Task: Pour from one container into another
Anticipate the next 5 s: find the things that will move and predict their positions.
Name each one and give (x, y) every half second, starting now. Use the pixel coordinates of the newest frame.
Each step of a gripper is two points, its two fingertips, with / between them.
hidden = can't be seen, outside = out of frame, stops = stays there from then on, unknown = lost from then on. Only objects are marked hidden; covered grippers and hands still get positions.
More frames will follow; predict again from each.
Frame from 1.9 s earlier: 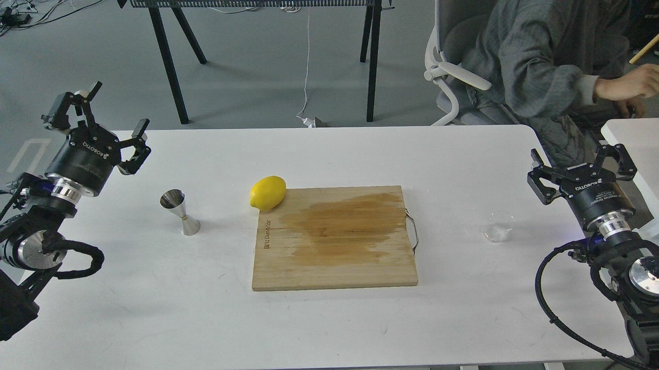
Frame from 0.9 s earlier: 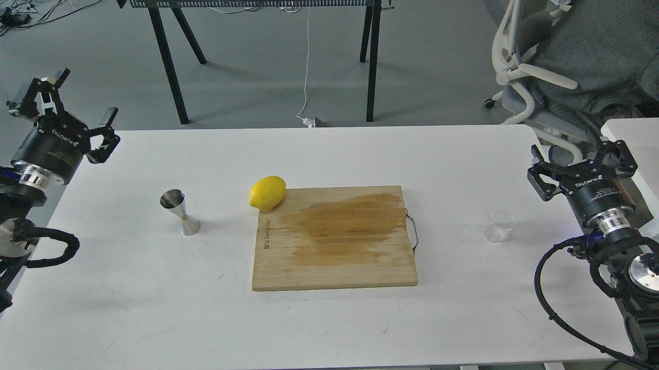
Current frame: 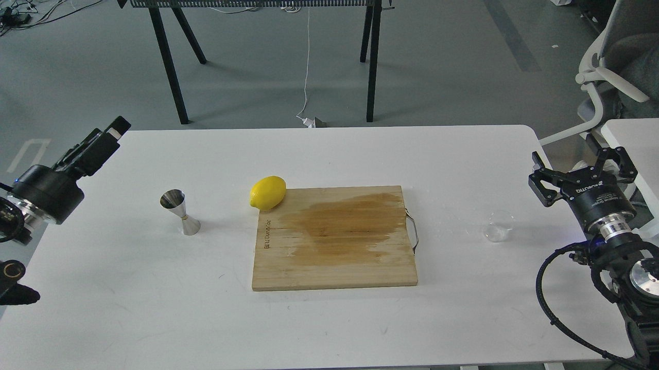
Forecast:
robot's left gripper: (126, 122)/(104, 132) (160, 189)/(131, 187) (170, 225)/(138, 221) (188, 222)/(157, 219) (200, 217)/(169, 215) (204, 212)/(173, 210) (208, 207)/(177, 206) (209, 207)/(184, 206) (201, 208)/(186, 207) (198, 209)/(190, 208) (197, 199)/(190, 198)
robot's right gripper: (589, 136)/(539, 152) (586, 139)/(536, 155) (588, 142)/(538, 157) (588, 142)/(538, 157) (589, 144)/(539, 159) (589, 146)/(539, 161) (589, 147)/(539, 162) (589, 148)/(539, 163) stops

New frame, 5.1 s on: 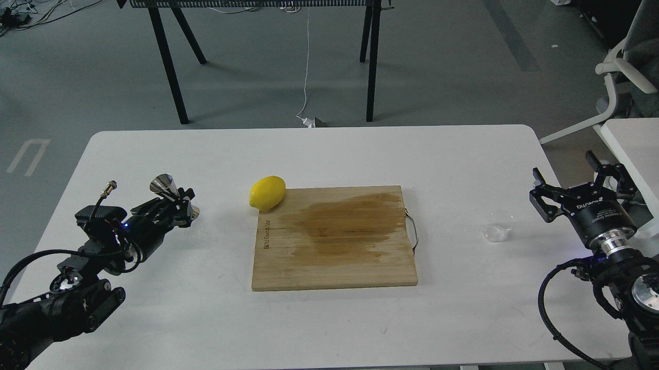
steel jigger: (174, 197) (175, 174) (262, 120) (366, 193) (341, 196) (336, 198) (330, 207) (329, 216) (334, 221) (341, 222) (334, 222)
robot's left gripper: (194, 194)/(186, 193) (202, 163)/(195, 162) (286, 119)/(279, 115) (387, 197)/(380, 190) (361, 197)/(355, 191) (353, 200)/(345, 194) (349, 208)/(341, 202) (350, 219)/(337, 208) (369, 225)/(345, 205) (379, 224)/(354, 204) (369, 225)/(344, 205)
robot's right gripper: (588, 153)/(539, 168) (588, 154)/(539, 169) (587, 157)/(538, 172) (587, 158)/(538, 173) (587, 160)/(538, 175) (584, 163)/(535, 177) (585, 165)/(537, 180) stops

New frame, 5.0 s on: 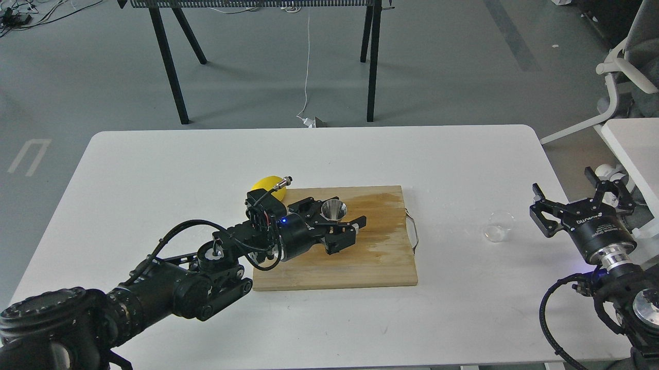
robot's left gripper: (367, 224)/(342, 204) (351, 225)/(327, 207) (333, 229)/(309, 212) (309, 228)/(285, 211) (269, 202)/(250, 208) (196, 113)/(210, 147) (114, 105)/(144, 139) (114, 106)/(143, 141) (114, 112)/(144, 146) stops
robot's right gripper: (587, 170)/(539, 184) (588, 171)/(540, 185) (588, 174)/(540, 188) (588, 172)/(539, 186) (599, 165)/(546, 181) (595, 217)/(546, 229) (559, 234)/(516, 246) (537, 229)/(497, 240) (525, 230)/(488, 240) (520, 224)/(484, 234) (507, 223)/(483, 230)

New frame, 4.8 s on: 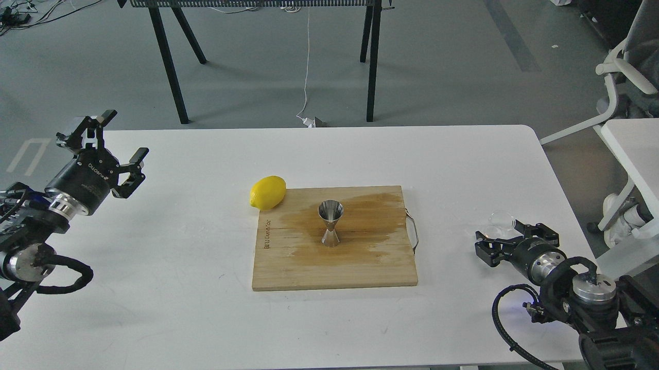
small clear glass cup: (498, 227) (498, 226) (497, 225) (473, 191) (419, 175) (371, 171) (349, 176) (342, 184) (338, 187) (332, 190) (328, 189)
robot's right gripper: (512, 223)/(482, 232) (505, 223)/(484, 229) (501, 223)/(485, 228) (481, 186)/(465, 195) (420, 161)/(408, 177) (363, 154)/(360, 174) (345, 156)/(346, 175) (337, 163)/(343, 181) (330, 168)/(339, 183) (323, 172)/(334, 185) (317, 170)/(329, 183)

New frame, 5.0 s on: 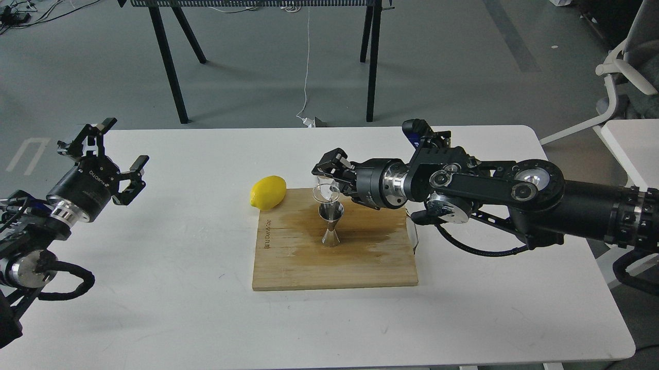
robot's right gripper: (317, 170)/(329, 183) (319, 175)/(332, 186) (317, 174)/(331, 185) (321, 180)/(336, 188) (322, 182)/(337, 190) (323, 186)/(339, 192) (317, 183)/(332, 190) (309, 182)/(324, 189) (305, 182)/(321, 189) (308, 180)/(325, 184) (307, 178)/(324, 181)

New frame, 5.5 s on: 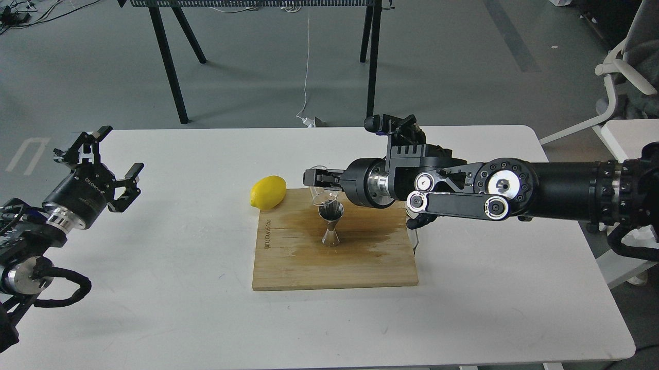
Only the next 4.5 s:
small clear glass cup: (323, 185) (330, 187) (389, 171) (483, 180) (524, 216) (520, 231) (511, 221) (503, 219) (499, 222) (498, 223)
robot's left gripper: (110, 130)/(139, 163) (110, 130)/(138, 164) (109, 132)/(137, 165) (112, 138)/(140, 171) (117, 142)/(145, 175) (119, 147)/(147, 179) stops
robot's right gripper: (308, 178)/(324, 180) (312, 174)/(328, 178) (375, 149)/(378, 167) (492, 160)/(477, 175) (535, 210)/(516, 217) (523, 227)/(505, 232) (516, 216)/(499, 220) (509, 213)/(489, 218) (511, 217)/(484, 224) (516, 217)/(479, 226)

